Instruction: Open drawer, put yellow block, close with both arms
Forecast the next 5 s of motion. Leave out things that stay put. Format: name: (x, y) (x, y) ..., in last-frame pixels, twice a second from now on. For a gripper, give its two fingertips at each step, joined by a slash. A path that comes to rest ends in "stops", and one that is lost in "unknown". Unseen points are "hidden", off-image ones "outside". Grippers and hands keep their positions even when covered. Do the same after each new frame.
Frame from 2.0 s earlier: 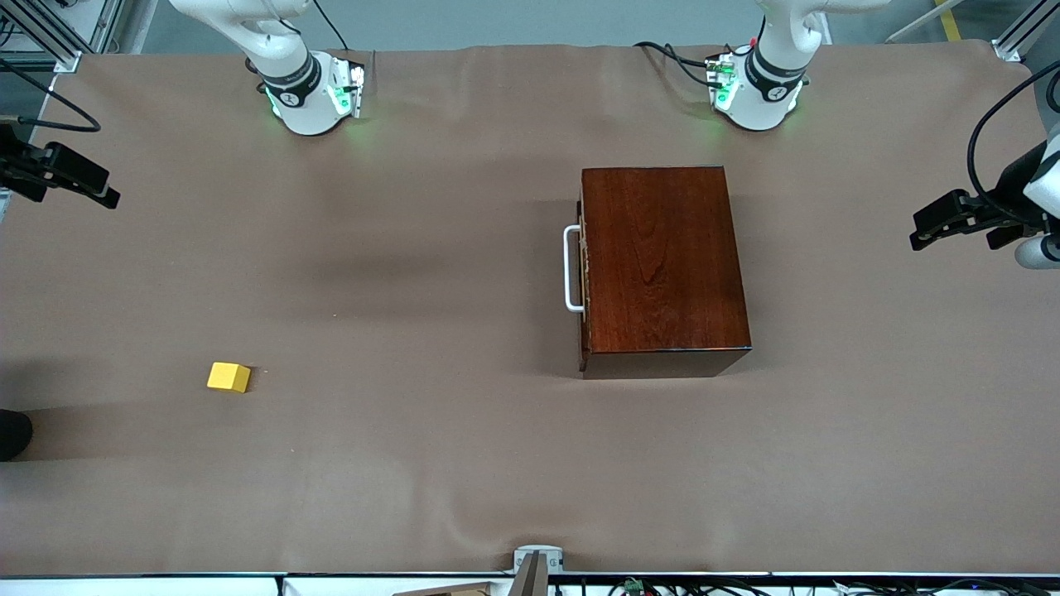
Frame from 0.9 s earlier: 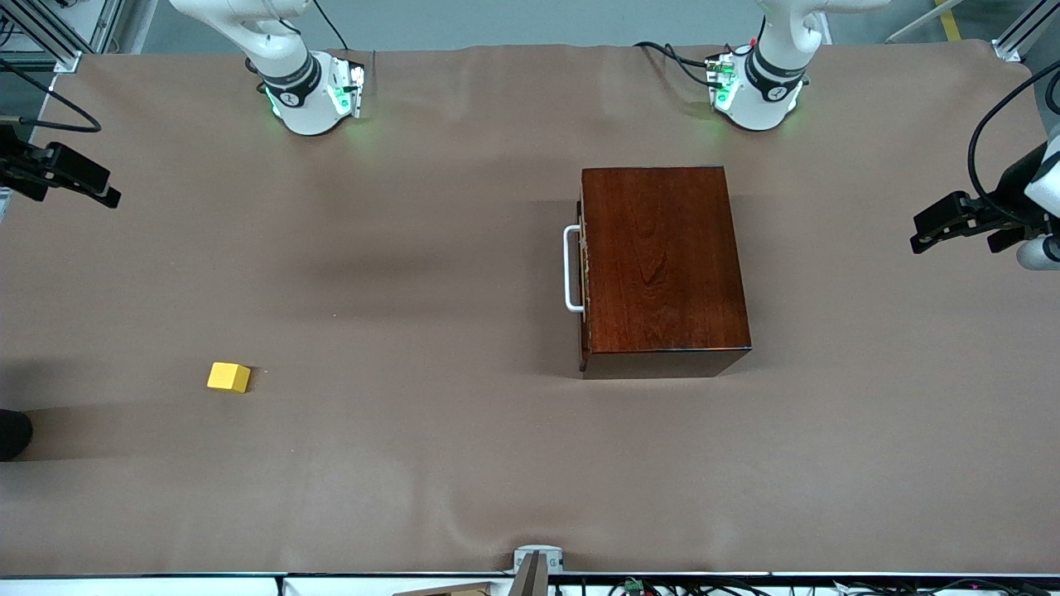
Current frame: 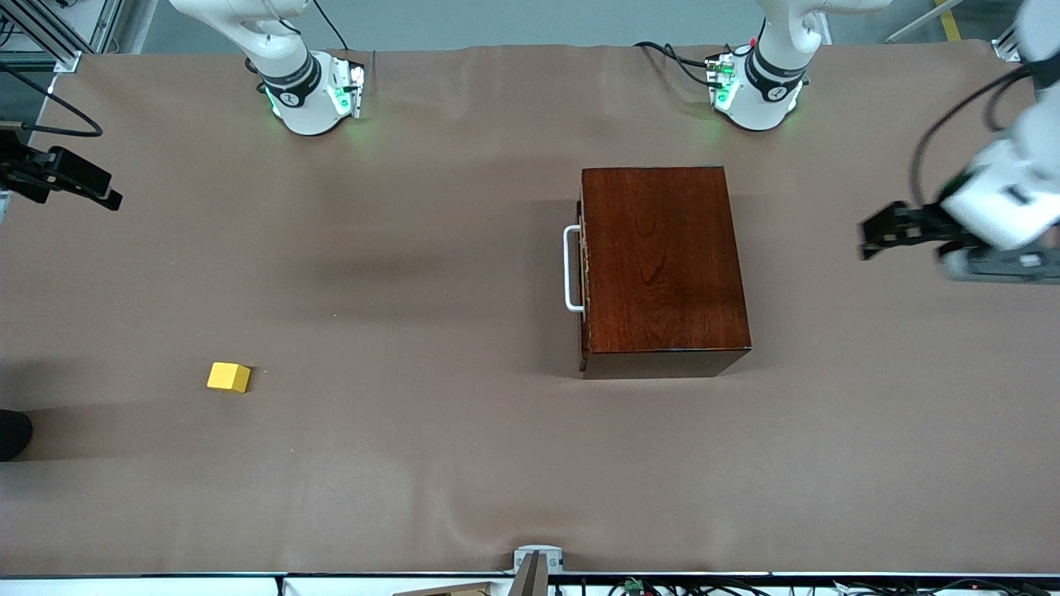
yellow block: (229, 377) (229, 377) (229, 377) (229, 377) (229, 377) (229, 377) (229, 377) (228, 378) (224, 383) (205, 387) (180, 390)
robot's left gripper: (865, 254)/(936, 257) (706, 245)/(770, 240) (591, 204)/(655, 208) (511, 206)/(568, 212) (503, 228)/(553, 234) (510, 246)/(556, 247) (519, 256)/(564, 254) (525, 262)/(569, 258) (530, 268)/(574, 261) (521, 271)/(565, 264) (505, 270)/(550, 264)
robot's right gripper: (50, 198)/(118, 204) (53, 202)/(120, 208) (91, 282)/(152, 289) (138, 338)/(190, 346) (150, 357)/(199, 362) (178, 371)/(223, 376) (194, 376)/(237, 380) (209, 373)/(245, 377) (209, 382)/(235, 384) (200, 388)/(226, 386) (169, 390)/(196, 383)

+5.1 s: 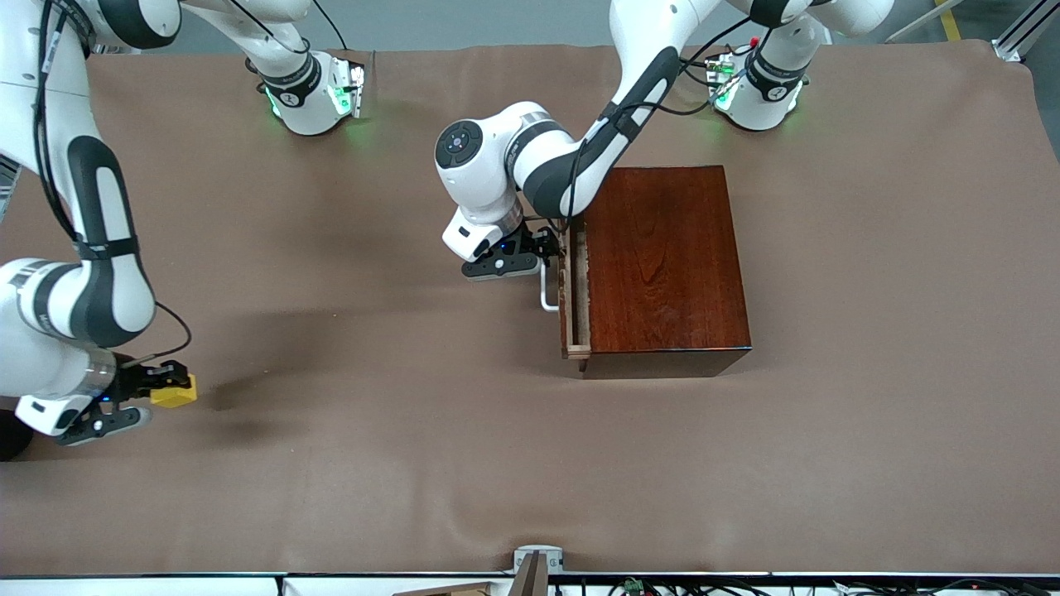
yellow block: (174, 391) (160, 390) (150, 389) (147, 389) (148, 388) (154, 387) (160, 386) (232, 380) (369, 347) (466, 312) (527, 297)
wooden drawer with white handle: (624, 272) (617, 272) (608, 272) (595, 272) (580, 272) (571, 272) (561, 272) stops
robot's left gripper: (501, 270)/(545, 264) (489, 269)/(534, 264) (487, 269)/(532, 264) (465, 268)/(511, 264) (453, 266)/(499, 265) (436, 263)/(483, 264) (441, 261)/(489, 259) (501, 248)/(561, 237) (720, 244)/(789, 234) (756, 256)/(824, 250) (827, 279)/(894, 282)
robot's right gripper: (159, 391)/(187, 383) (142, 392)/(170, 379) (132, 394)/(159, 376) (129, 397)/(154, 377) (132, 397)/(153, 373) (133, 396)/(151, 369) (151, 401)/(163, 370) (226, 400)/(229, 368) (365, 365)/(362, 334) (468, 319)/(468, 288) (524, 307)/(521, 279)

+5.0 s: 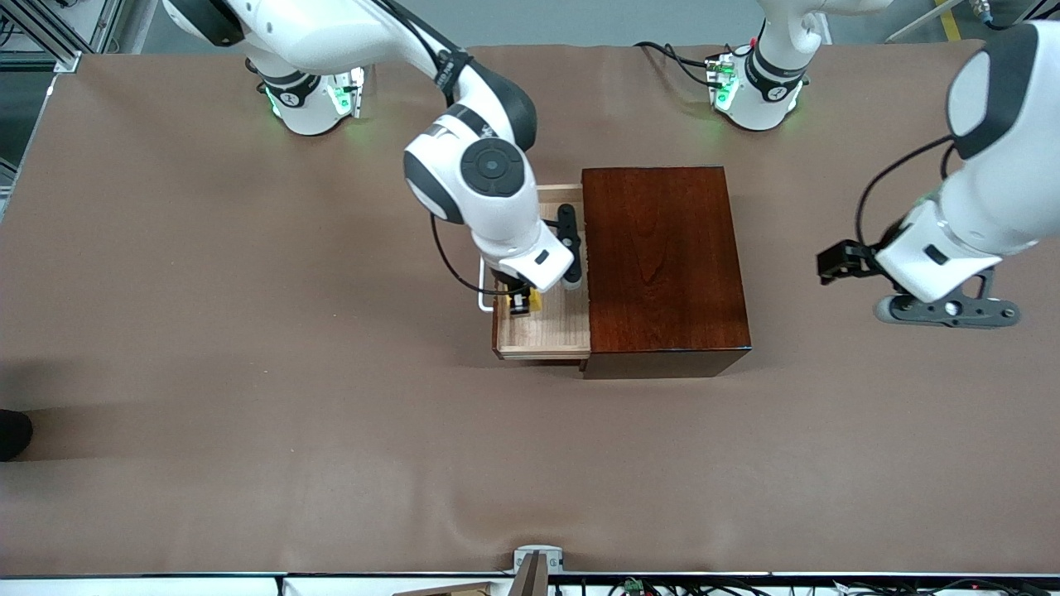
yellow block: (527, 298) (545, 281) stops
robot's left gripper: (825, 277)/(892, 281) (855, 274)/(920, 280) (852, 275)/(918, 281) (853, 276)/(919, 281) (863, 278)/(931, 282) (812, 268)/(879, 279) (634, 197)/(689, 229) (501, 186)/(523, 228) (471, 228)/(476, 273) (478, 240)/(476, 284) (490, 242)/(486, 285)
robot's right gripper: (523, 308)/(520, 280) (546, 293)/(543, 267) (548, 297)/(545, 268) (543, 307)/(539, 262) (428, 334)/(444, 282) (225, 351)/(272, 298) (108, 315)/(172, 270) (51, 259)/(125, 236) (72, 229)/(136, 227) (89, 213)/(145, 221) (84, 205)/(142, 212)

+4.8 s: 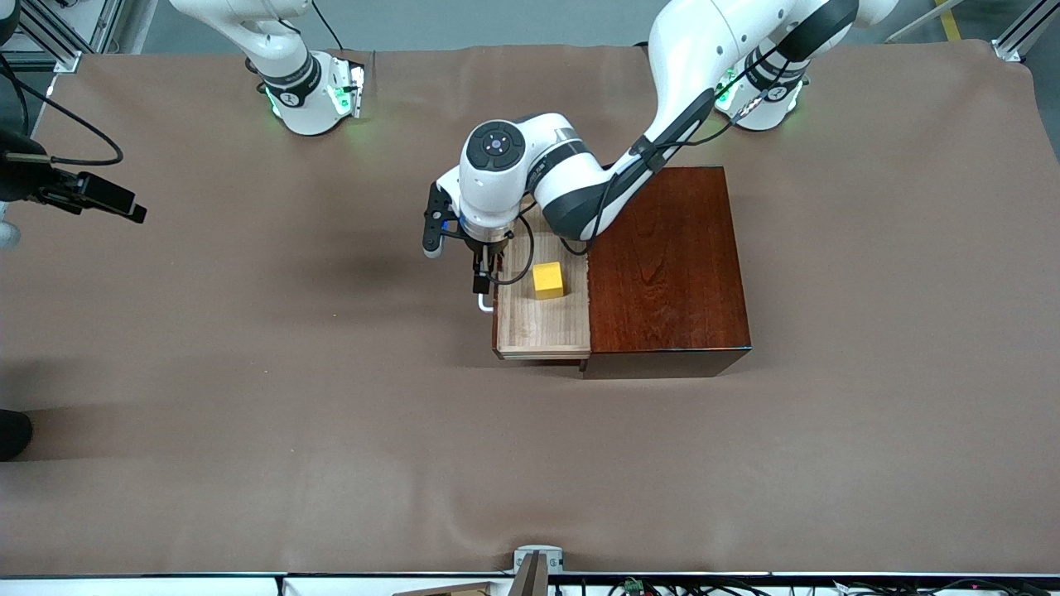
wooden drawer with white handle: (561, 272) (563, 272) (592, 272) (621, 272) (646, 272) stops
robot's left gripper: (484, 243)/(480, 287) (493, 242)/(489, 285) (536, 244)/(534, 288) (578, 247)/(578, 292) (578, 252)/(578, 296) (568, 238)/(576, 285) (685, 253)/(745, 289) (820, 274)/(895, 296) (865, 245)/(940, 243) (887, 226)/(958, 219) (894, 216)/(965, 210)

